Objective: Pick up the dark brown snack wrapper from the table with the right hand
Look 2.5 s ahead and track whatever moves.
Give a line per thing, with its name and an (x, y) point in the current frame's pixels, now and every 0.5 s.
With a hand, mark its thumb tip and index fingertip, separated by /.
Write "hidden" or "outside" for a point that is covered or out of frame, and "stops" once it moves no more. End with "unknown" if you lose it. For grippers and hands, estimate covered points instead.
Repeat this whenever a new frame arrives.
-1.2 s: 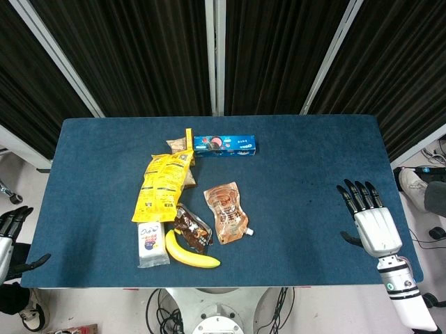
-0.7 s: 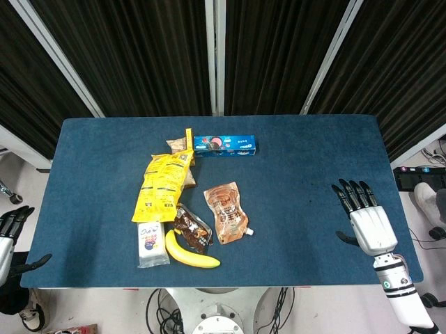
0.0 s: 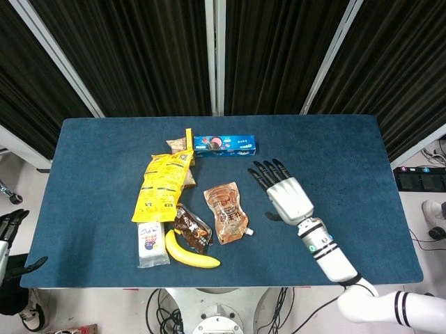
dark brown snack wrapper: (192, 228) (192, 228) (192, 228) (190, 225) (193, 212) (205, 195)
left robot hand: (47, 257)/(29, 211) (43, 260)/(24, 214) (40, 262)/(19, 216) stops
right robot hand: (266, 214)/(248, 169) (206, 247)/(188, 199) (196, 248)/(183, 202) (195, 246)/(185, 206) (200, 229)/(194, 201) (220, 213)/(210, 185)

